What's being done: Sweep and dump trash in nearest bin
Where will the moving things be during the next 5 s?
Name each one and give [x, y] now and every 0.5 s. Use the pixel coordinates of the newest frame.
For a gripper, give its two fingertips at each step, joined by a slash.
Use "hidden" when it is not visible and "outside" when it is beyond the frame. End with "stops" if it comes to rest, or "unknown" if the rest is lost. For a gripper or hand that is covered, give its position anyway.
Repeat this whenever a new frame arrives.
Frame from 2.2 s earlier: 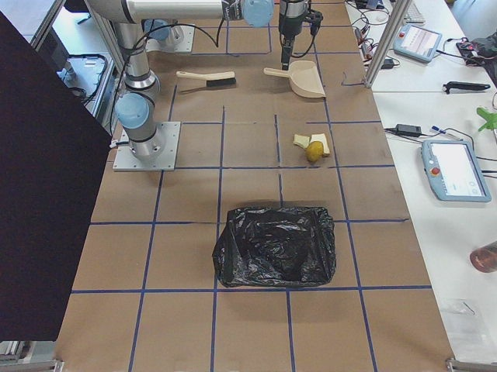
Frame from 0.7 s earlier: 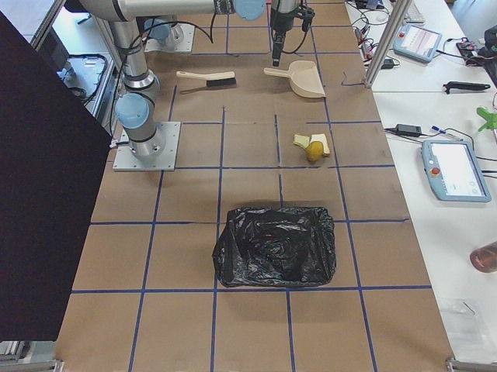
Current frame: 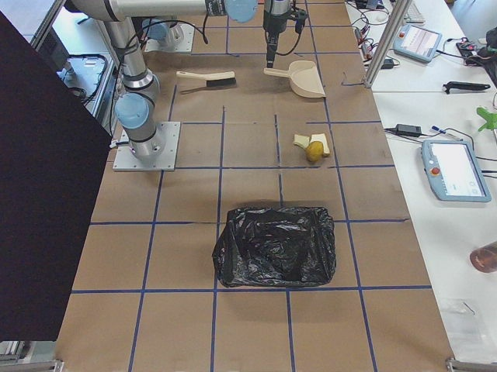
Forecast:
cream hand brush with black bristles: [207, 77] [207, 77] [207, 77] [207, 77] [207, 77] [207, 77] [207, 77] [207, 77] [208, 77] [208, 76] [213, 68]
robot's left gripper: outside/[249, 9] [230, 14]/[231, 24] [217, 28]/[218, 39] [206, 43]/[208, 54] [197, 53]/[197, 65] [193, 61]/[193, 72] [191, 67]/[192, 78] [190, 69]/[192, 80] [187, 71]/[189, 81] [185, 76]/[186, 80] [187, 72]/[187, 75]

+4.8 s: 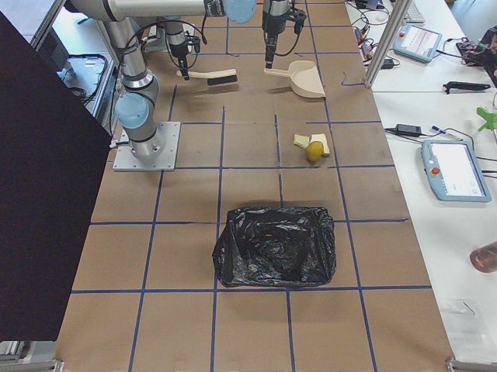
cream hand brush with black bristles: [209, 76] [219, 58] [229, 39] [240, 28] [252, 19] [263, 11] [266, 15] hidden [252, 7] [253, 9] [253, 13]
robot's left gripper: [186, 75]/[186, 79] [189, 62]/[189, 65] [201, 37]/[202, 41] [223, 15]/[223, 19] outside/[238, 3] outside/[237, 3] [237, 1]/[237, 4] [237, 1]/[237, 4] [237, 0]/[237, 3] [235, 4]/[235, 7] [234, 8]/[234, 11]
robot's right gripper: [272, 53]/[269, 68] [272, 53]/[269, 68] [272, 53]/[269, 67] [275, 52]/[273, 67] [284, 45]/[283, 60] [292, 37]/[292, 51] [293, 37]/[294, 49] [288, 42]/[289, 54] [286, 54]/[287, 67] [280, 64]/[282, 76] [281, 66]/[283, 78]

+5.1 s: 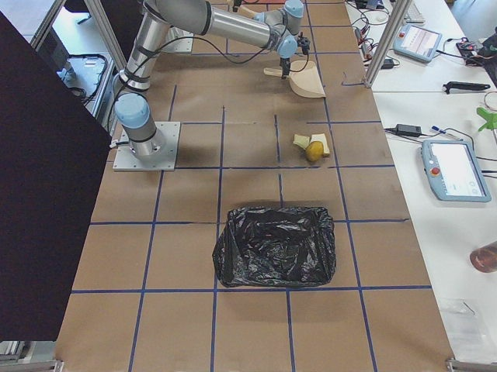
cream hand brush with black bristles: [253, 14] [255, 14] [256, 14] hidden hidden hidden hidden hidden hidden [277, 42] [293, 67]
beige dustpan: [301, 78] [301, 78] [303, 74] [309, 65] [314, 62] [317, 70] [320, 83] [321, 98] [312, 124] [305, 148] [307, 164]
robot's left gripper: [234, 8]/[234, 11] [236, 7]/[236, 10] [237, 7]/[237, 10] [237, 6]/[237, 9] [237, 6]/[237, 9] [238, 6]/[238, 9] [243, 17]/[243, 19] [247, 26]/[246, 29] [249, 29]/[249, 33] [258, 41]/[257, 45] [275, 55]/[275, 60]
robot's right gripper: [282, 66]/[283, 78] [282, 70]/[282, 77] [282, 71]/[283, 76] [288, 61]/[289, 65] [293, 55]/[293, 59] [294, 60]/[294, 64] [294, 73]/[296, 78] [296, 95]/[301, 101] [289, 130]/[296, 135] [289, 159]/[297, 163] [299, 185]/[309, 188]

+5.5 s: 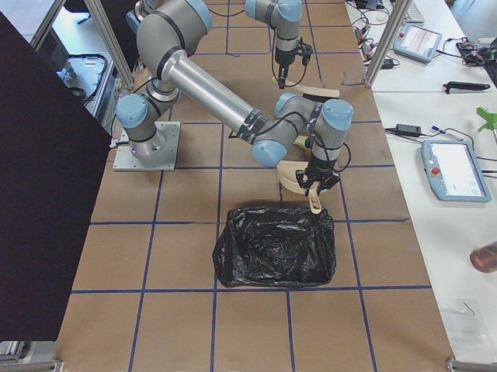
cream hand brush with black bristles: [308, 91] [307, 104] [306, 116] [304, 126] [302, 136] [299, 143] [294, 149] [293, 150] [292, 148] [288, 138] [282, 102]
beige dustpan: [308, 180] [309, 181] [311, 183] [311, 182] [311, 181] [311, 179] [311, 177] [312, 176] [312, 175] [312, 175] [315, 169]
yellow-brown potato: hidden hidden hidden hidden [311, 157] [311, 162] [310, 170] [308, 171] [307, 171] [307, 171] [309, 166]
pale yellow sponge piece: [301, 141] [301, 142] [301, 143] hidden hidden hidden [293, 170] [293, 170] [293, 169] [294, 167] [296, 163]
robot's left gripper: [282, 83]/[281, 88] [282, 97]/[281, 102] [282, 107]/[281, 111] [280, 111]/[279, 116] [275, 120]/[275, 124] [269, 128]/[269, 133] [263, 140]/[262, 143] [258, 145]/[259, 148] [263, 139]/[264, 142] [266, 110]/[267, 114] [274, 83]/[275, 87]
robot's right gripper: [306, 195]/[315, 195] [308, 200]/[317, 200] [309, 199]/[318, 199] [308, 198]/[316, 198] [310, 196]/[318, 196] [311, 194]/[319, 194] [311, 192]/[319, 192] [312, 190]/[320, 189] [313, 188]/[321, 188] [314, 187]/[322, 186] [315, 184]/[323, 184]

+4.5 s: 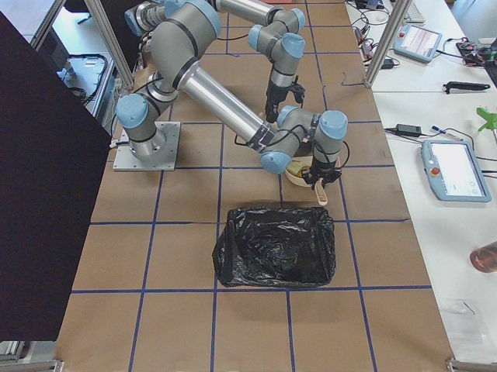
cream hand brush with black bristles: [288, 138] [282, 101] [273, 86] [266, 76] [265, 74] hidden [241, 69] [240, 69] [239, 68] stops
beige dustpan: [312, 175] [315, 169] [315, 160] [313, 151] [307, 135] [298, 119] [299, 126] [289, 156] [278, 186] [270, 218] [267, 253]
yellow-brown potato: [307, 170] [310, 166] [309, 157] [307, 148] [300, 133] [295, 121] [294, 132] [284, 161] [273, 192] [266, 215] hidden
pale yellow sponge piece: [294, 167] [296, 162] [298, 153] [297, 142] [289, 126] [278, 109] [277, 113] [266, 142] [255, 172] [245, 203] [241, 238]
bread slice: hidden hidden hidden [312, 140] [308, 129] hidden hidden hidden hidden hidden hidden
robot's left gripper: [267, 109]/[267, 113] [274, 83]/[275, 87] [267, 69]/[267, 74] [254, 54]/[254, 58] [248, 55]/[249, 59] [240, 54]/[241, 57] [227, 57]/[228, 60] [216, 62]/[216, 65] [221, 55]/[221, 59] [217, 59]/[217, 63] [215, 62]/[215, 64]
robot's right gripper: [314, 187]/[322, 186] [315, 184]/[323, 184] [315, 179]/[323, 179] [312, 167]/[320, 168] [301, 146]/[310, 147] [291, 130]/[301, 132] [285, 143]/[294, 146] [277, 167]/[286, 170] [270, 200]/[281, 203] [255, 244]/[267, 246] [254, 281]/[266, 283]

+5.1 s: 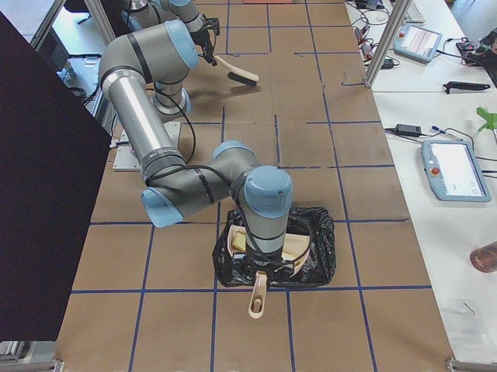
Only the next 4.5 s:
beige dustpan: [267, 257] [268, 260] [270, 262] [275, 262] [278, 261] [277, 260] [277, 259] [279, 256] [284, 251] [285, 248]
yellow-brown potato: hidden hidden [271, 265] [278, 259] [283, 256] hidden hidden hidden hidden hidden
pale yellow sponge piece: [240, 242] [242, 243] [245, 244] [250, 247] [252, 248] [253, 247] [253, 246] [253, 246] hidden hidden
robot's left gripper: [215, 62]/[215, 64] [214, 59]/[214, 65] [216, 56]/[216, 63] [223, 42]/[222, 52] [236, 18]/[235, 28] outside/[242, 5] outside outside outside outside
robot's right gripper: [254, 284]/[267, 286] [255, 290]/[268, 293] [263, 282]/[275, 284] [273, 281]/[286, 283] [280, 270]/[293, 271] [274, 267]/[286, 269] [271, 264]/[283, 266] [275, 266]/[288, 267] [287, 251]/[299, 252] [288, 247]/[301, 249]

